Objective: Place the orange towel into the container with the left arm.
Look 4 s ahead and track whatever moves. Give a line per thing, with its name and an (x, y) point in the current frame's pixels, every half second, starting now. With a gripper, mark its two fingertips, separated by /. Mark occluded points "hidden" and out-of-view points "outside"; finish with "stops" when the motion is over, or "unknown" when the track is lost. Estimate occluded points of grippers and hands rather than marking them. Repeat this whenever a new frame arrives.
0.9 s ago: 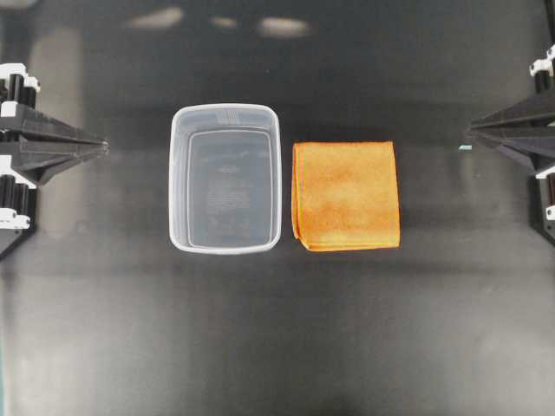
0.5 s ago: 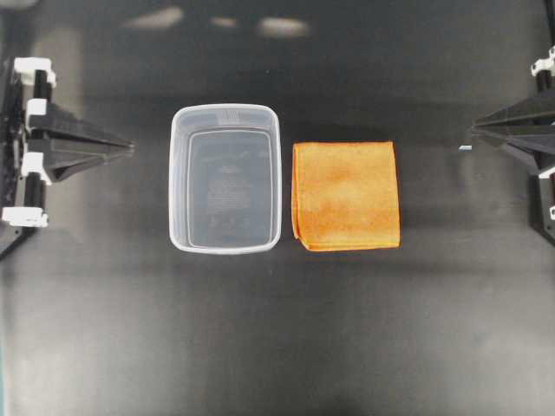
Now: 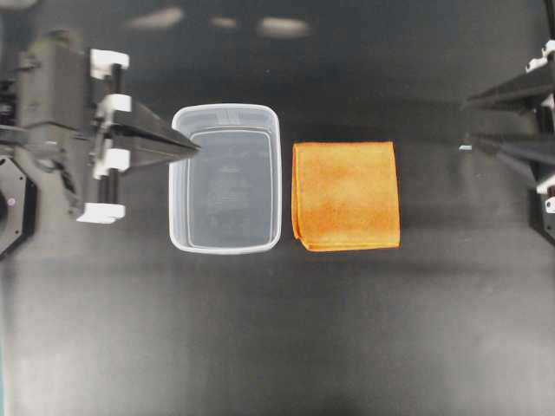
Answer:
orange towel: (346, 196) (346, 196) (346, 196) (347, 195) (352, 192) (316, 174) (260, 162) (230, 169) (228, 179)
robot's left gripper: (194, 143)/(194, 150) (273, 117)/(275, 183) (349, 154)/(344, 212) (353, 163)/(349, 215) (351, 197)/(350, 205) (357, 157)/(356, 167) (249, 147)/(248, 157) (233, 149)/(232, 159) (226, 138)/(224, 173)
robot's right gripper: (477, 147)/(470, 97) (483, 157)/(473, 84) (507, 150)/(496, 75) (505, 153)/(494, 80) stops

